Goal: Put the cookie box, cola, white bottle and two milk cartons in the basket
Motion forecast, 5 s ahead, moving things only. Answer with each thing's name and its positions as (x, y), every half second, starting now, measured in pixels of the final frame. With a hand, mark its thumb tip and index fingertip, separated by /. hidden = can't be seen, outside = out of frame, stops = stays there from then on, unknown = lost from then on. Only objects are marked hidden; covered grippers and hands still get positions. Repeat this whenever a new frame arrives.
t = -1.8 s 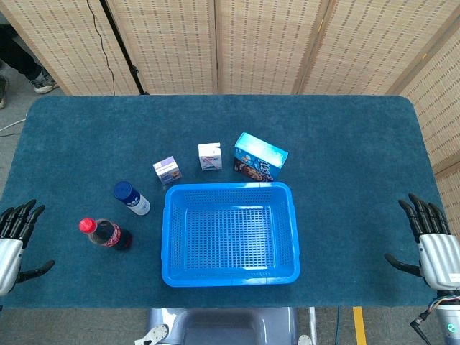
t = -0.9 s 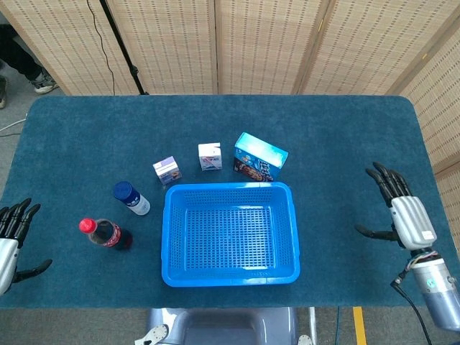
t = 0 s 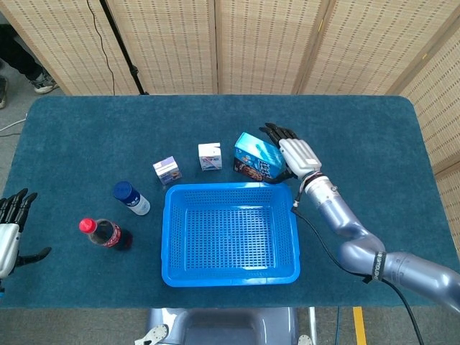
blue cookie box: (259, 158) (259, 158) (259, 155) (270, 155) (252, 188) (255, 197) (252, 201) stops
left robot hand: (50, 249)/(37, 193) (47, 245)/(31, 190) (50, 246)/(34, 191) (54, 249)/(41, 193) (55, 249)/(41, 193) (54, 249)/(40, 193) (55, 249)/(42, 194) (63, 250)/(53, 194) (73, 254)/(65, 198) (92, 256)/(83, 201) (108, 253)/(98, 211)
right robot hand: (264, 180)/(259, 129) (257, 173)/(252, 133) (256, 162)/(254, 135) (271, 167)/(270, 136) (250, 198)/(244, 169) (254, 206)/(246, 179) (261, 210)/(246, 173) (289, 210)/(273, 162) (339, 225)/(331, 174) (370, 245)/(373, 194) (376, 252)/(384, 200)

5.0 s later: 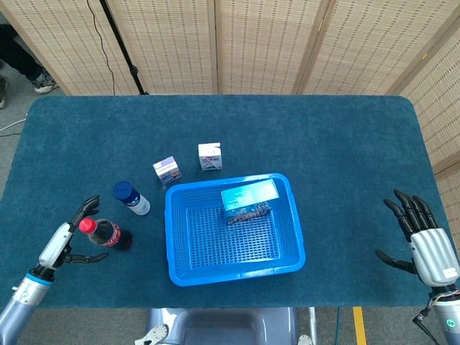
cola bottle with red cap: (109, 234) (105, 233) (107, 230) (142, 232) (204, 245) (219, 250) (215, 251) stops
left robot hand: (108, 254)/(98, 211) (107, 249)/(106, 216) (110, 244)/(116, 217) (143, 248)/(154, 218) (202, 259)/(216, 231) (216, 264)/(231, 236) (205, 268)/(220, 221) (150, 249)/(142, 184) (97, 217)/(73, 161) (108, 212)/(88, 167) (133, 209)/(121, 172)
right robot hand: (376, 252)/(384, 200) (375, 252)/(382, 200) (373, 252)/(380, 201) (371, 251)/(377, 201) (371, 250)/(377, 200) (372, 249)/(378, 198) (373, 249)/(380, 197) (371, 250)/(378, 199) (368, 251)/(374, 200) stops

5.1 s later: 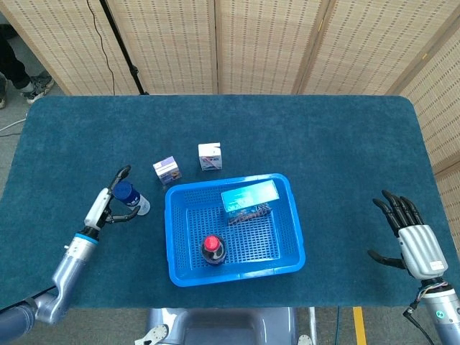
cola bottle with red cap: (213, 250) (213, 250) (213, 250) (213, 250) (213, 250) (220, 259) (214, 256) (211, 254) stops
white bottle with blue cap: (132, 198) (132, 198) (129, 198) (173, 210) (195, 216) (213, 226) (229, 238) (239, 245) stops
left robot hand: (139, 208)/(129, 172) (142, 203)/(147, 188) (139, 202)/(143, 191) (184, 215)/(190, 206) (205, 221)/(211, 213) (206, 247)/(211, 195) (165, 215)/(157, 166) (142, 191)/(127, 146) (151, 182)/(140, 141) (166, 179)/(162, 144) (170, 170)/(169, 152)

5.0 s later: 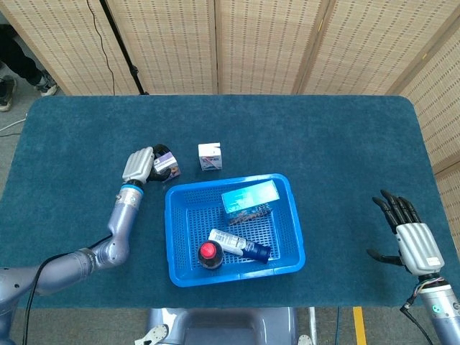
purple milk carton: (167, 167) (167, 161) (183, 208) (195, 219) (202, 223) stops
white milk carton: (210, 157) (210, 157) (210, 157) (210, 157) (210, 157) (210, 157) (210, 157) (210, 157) (213, 152) (207, 161) (181, 189)
left robot hand: (170, 170)/(169, 152) (170, 166)/(172, 145) (183, 216)/(193, 196) (192, 225)/(204, 205) (189, 219)/(199, 179) (188, 182)/(195, 138) (199, 165)/(205, 127) (209, 167)/(216, 133) (212, 157)/(216, 138) (203, 169)/(212, 147) (177, 196)/(185, 176)
right robot hand: (367, 250)/(372, 198) (367, 251)/(372, 198) (367, 251)/(373, 198) (367, 250)/(372, 198) (367, 251)/(372, 198) (369, 249)/(375, 197) (374, 246)/(382, 193) (375, 244)/(384, 191) (374, 244)/(382, 192) (372, 246)/(379, 193) (369, 247)/(374, 195)

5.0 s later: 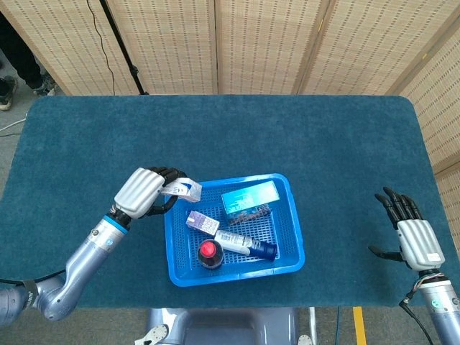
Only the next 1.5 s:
white milk carton: (181, 189) (190, 193) (201, 208) (202, 208)
left robot hand: (177, 196)/(185, 176) (188, 202)/(198, 183) (189, 204)/(203, 169) (157, 206)/(166, 156)

